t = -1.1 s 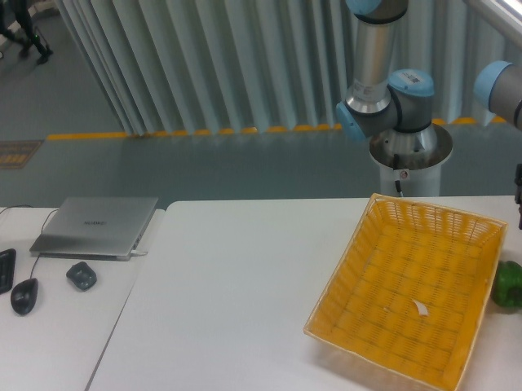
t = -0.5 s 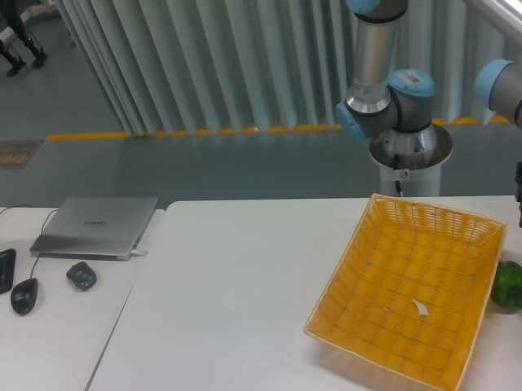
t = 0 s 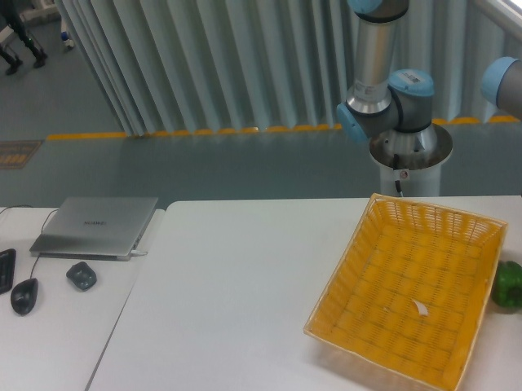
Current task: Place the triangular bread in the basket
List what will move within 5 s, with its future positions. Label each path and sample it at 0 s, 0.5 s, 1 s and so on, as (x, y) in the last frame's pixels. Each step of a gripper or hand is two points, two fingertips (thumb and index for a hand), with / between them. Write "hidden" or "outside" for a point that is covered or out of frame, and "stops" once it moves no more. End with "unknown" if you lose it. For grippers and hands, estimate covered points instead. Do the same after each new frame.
human hand with striped cuff: outside outside outside outside (32, 349)/(46, 354) (72, 341)/(90, 347) (72, 345)/(101, 343) (72, 348)/(108, 340) outside outside outside

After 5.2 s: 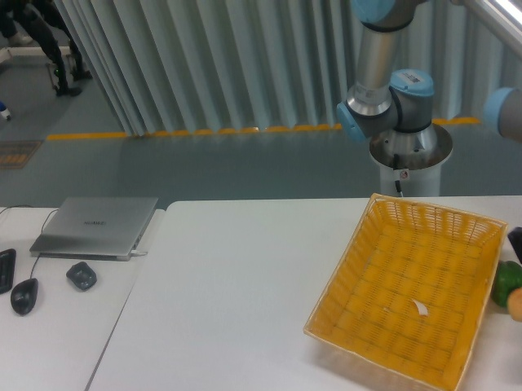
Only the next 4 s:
triangular bread: (520, 304) (457, 293) (399, 299) (383, 302) stops
gripper: outside (461, 277)/(457, 275) (401, 290)/(396, 288) (420, 293)/(381, 273) (439, 291)/(405, 268) (492, 285)/(459, 256) outside/(516, 235) outside/(512, 228) outside/(508, 229)

